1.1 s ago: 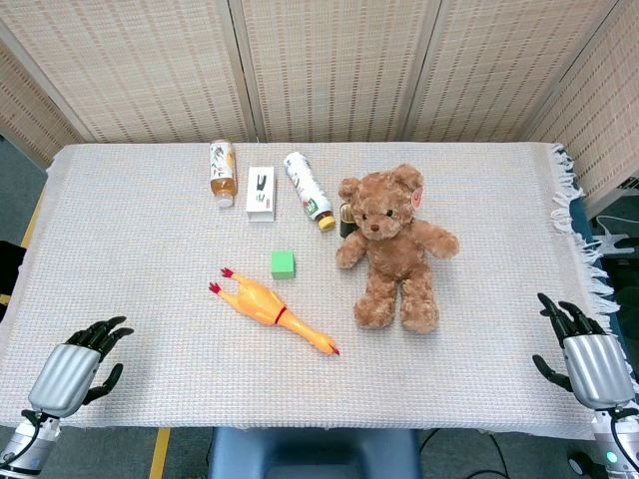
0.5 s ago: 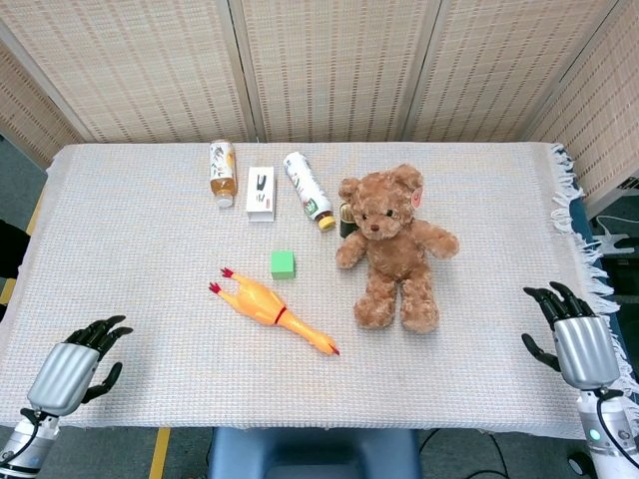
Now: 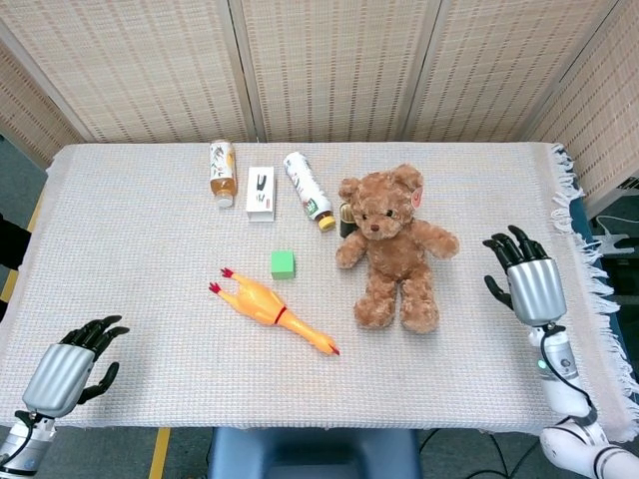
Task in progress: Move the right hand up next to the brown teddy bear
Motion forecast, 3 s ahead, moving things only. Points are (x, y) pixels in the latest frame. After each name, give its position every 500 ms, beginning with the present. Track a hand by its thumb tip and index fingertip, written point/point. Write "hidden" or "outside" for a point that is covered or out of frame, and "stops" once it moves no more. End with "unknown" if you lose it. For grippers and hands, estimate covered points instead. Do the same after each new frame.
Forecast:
right robot hand: (486, 277)/(483, 242) (456, 266)/(451, 237) (446, 260)/(440, 231) (443, 255)/(440, 226) stops

